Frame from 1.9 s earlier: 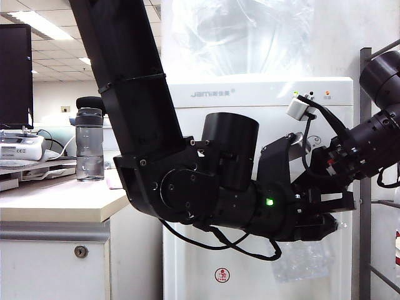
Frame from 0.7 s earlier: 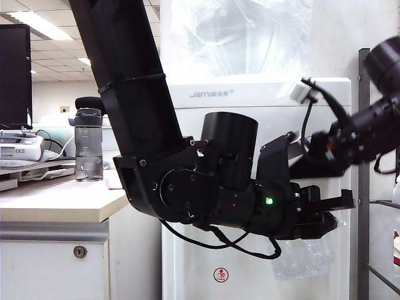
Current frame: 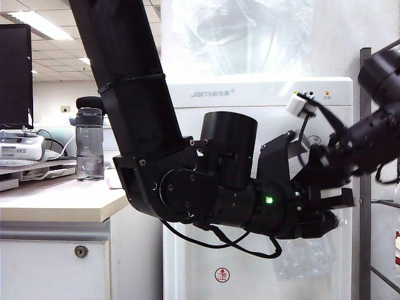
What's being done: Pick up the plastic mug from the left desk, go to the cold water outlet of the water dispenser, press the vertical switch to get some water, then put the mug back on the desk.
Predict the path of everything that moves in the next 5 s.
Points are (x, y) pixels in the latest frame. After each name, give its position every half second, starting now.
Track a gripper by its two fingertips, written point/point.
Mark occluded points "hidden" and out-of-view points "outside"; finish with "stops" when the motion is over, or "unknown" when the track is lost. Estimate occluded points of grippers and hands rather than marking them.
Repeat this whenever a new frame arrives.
clear plastic mug: (302, 246) (301, 246) (301, 246) (301, 246) (302, 249) (303, 254) (309, 260) (318, 271) (312, 262) (301, 246) (292, 207)
robot's left gripper: (336, 222)/(339, 222) (335, 222)/(338, 222) (335, 222)/(338, 222) (335, 221)/(338, 221) (337, 225)/(340, 225) (338, 232)/(341, 232) (343, 236)/(345, 236) (353, 244)/(356, 243) (352, 244)/(354, 244) (340, 220)/(342, 219) (331, 184)/(333, 184)
robot's right gripper: (287, 189)/(288, 189) (315, 172)/(317, 174) (310, 163)/(326, 180) (303, 152)/(317, 172) (305, 150)/(316, 167) (313, 133)/(323, 149) (327, 133)/(336, 149) (329, 130)/(338, 146) (329, 128)/(338, 143) (328, 126)/(337, 142) (324, 125)/(333, 141)

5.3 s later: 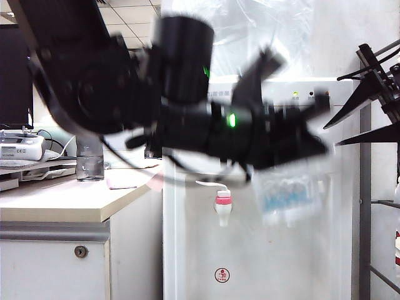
clear plastic mug: (287, 183) (278, 169) (269, 140) (259, 103) (246, 57) (235, 42) (231, 42) stops
robot's left gripper: (328, 150)/(331, 149) (318, 151)/(320, 150) (311, 106)/(314, 104) (302, 65)/(305, 63) (290, 16)/(292, 14) outside stops
robot's right gripper: (325, 128)/(334, 145) (325, 131)/(334, 148) (328, 141)/(336, 154) (320, 140)/(327, 152) (302, 146)/(309, 158) (316, 165)/(321, 176) (305, 153)/(309, 170) (300, 168)/(302, 183) (291, 169)/(293, 184) (285, 167)/(286, 182) (275, 162)/(276, 177)

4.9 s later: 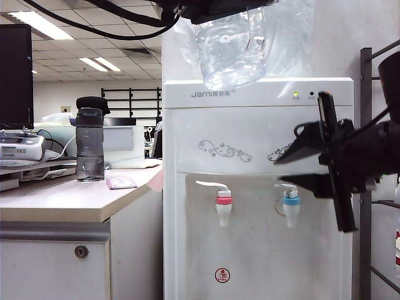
clear plastic mug: (231, 41) (231, 38) (229, 33) (229, 32) (229, 32) (228, 32) (228, 31) (227, 30) (226, 29) (224, 26) (224, 24)
robot's right gripper: (277, 163)/(278, 179) (287, 185)/(290, 201) (283, 175)/(285, 191) (282, 183)/(284, 197) (279, 179)/(281, 191) (277, 185)/(278, 189) (281, 189)/(282, 193) (282, 186)/(288, 210) (269, 185)/(270, 188) (275, 150)/(275, 152) (287, 144)/(288, 146)

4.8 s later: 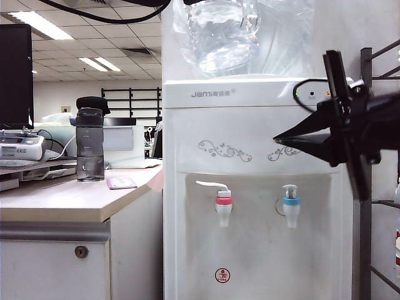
clear plastic mug: (223, 24) (224, 24) (224, 24) (223, 23) (223, 23) (223, 23) (222, 25) (222, 28) (221, 31) stops
robot's right gripper: (277, 139)/(277, 141) (281, 151)/(282, 153) (280, 165)/(282, 166) (273, 186)/(274, 188) (278, 186)/(280, 187) (286, 185)/(288, 187) (332, 135)/(334, 136) (327, 131)/(329, 132) (287, 168)/(288, 169) (280, 181)/(282, 183) (290, 187)/(292, 188)

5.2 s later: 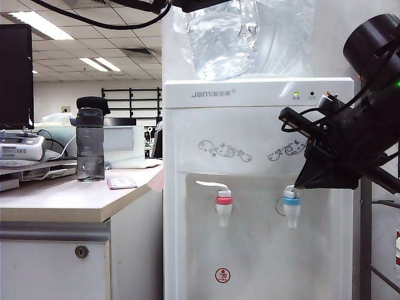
clear plastic mug: (221, 32) (221, 38) (219, 101) (237, 186) (263, 232) (277, 258) (288, 273) (292, 273) (292, 261) (297, 252) (300, 249)
robot's left gripper: outside outside (261, 70)/(263, 68) (284, 157)/(286, 157) (305, 198)/(307, 198) (326, 233)/(329, 234) (336, 250)/(338, 250) (333, 252)/(335, 252) (333, 248)/(335, 248) (339, 231)/(341, 231) (338, 231)/(341, 231)
robot's right gripper: (297, 185)/(299, 186) (291, 82)/(293, 84) (340, 23)/(342, 25) (336, 14)/(337, 16) (333, 11)/(335, 13) (331, 10)/(332, 12) (331, 6)/(332, 8) outside outside (367, 69)/(369, 71) (330, 154)/(332, 156)

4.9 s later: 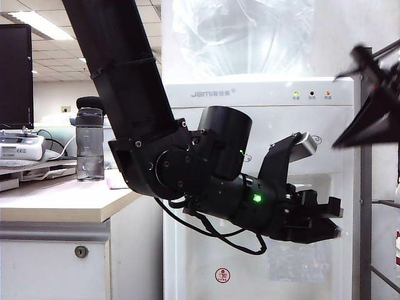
robot's right gripper: (332, 146)/(333, 148) (328, 164)/(329, 166) (327, 167)/(328, 169) (316, 163)/(321, 166) (314, 171)/(317, 170) (315, 164)/(316, 164) (312, 166)/(312, 165) (310, 171)/(311, 170) (308, 180)/(309, 179) (305, 174)/(306, 174) (304, 177)/(305, 176)

